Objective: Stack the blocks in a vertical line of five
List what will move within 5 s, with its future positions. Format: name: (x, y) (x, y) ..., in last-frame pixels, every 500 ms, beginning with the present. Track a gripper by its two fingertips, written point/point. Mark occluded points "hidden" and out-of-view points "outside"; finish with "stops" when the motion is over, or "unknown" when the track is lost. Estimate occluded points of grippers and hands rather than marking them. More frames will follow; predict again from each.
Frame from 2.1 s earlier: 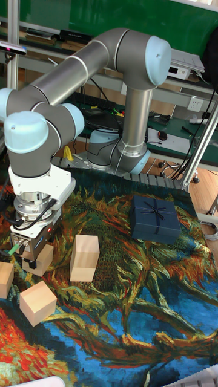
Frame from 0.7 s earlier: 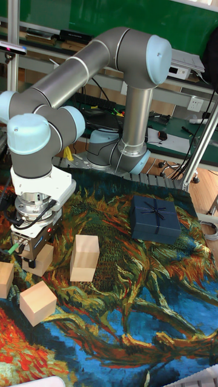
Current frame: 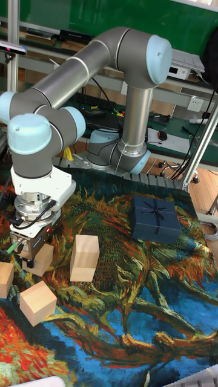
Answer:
light wooden block: (36, 258) (36, 258) (35, 258) (35, 258) (35, 258) (36, 259) (36, 258) (37, 255) (37, 249) (34, 239) (35, 231)
robot gripper: (30, 267)/(40, 249) (30, 267)/(40, 249) (31, 268)/(40, 250) (30, 269)/(40, 251) (30, 269)/(40, 251) (30, 269)/(41, 252) (30, 268)/(42, 251) (31, 264)/(43, 248) (29, 258)/(45, 242) (23, 248)/(46, 233) (21, 239)/(48, 228)

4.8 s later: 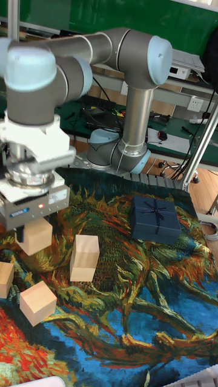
light wooden block: (33, 233) (38, 229) (43, 224) (50, 224) (62, 227) (61, 229) (70, 230) (81, 232) (91, 235) stops
robot gripper: (20, 242)/(46, 228) (23, 236)/(52, 228) (27, 229)/(58, 227) (34, 228)/(67, 228) (46, 231)/(78, 232) (46, 232)/(77, 233) (55, 233)/(85, 235) (66, 235)/(95, 236) (77, 237)/(105, 238) stops

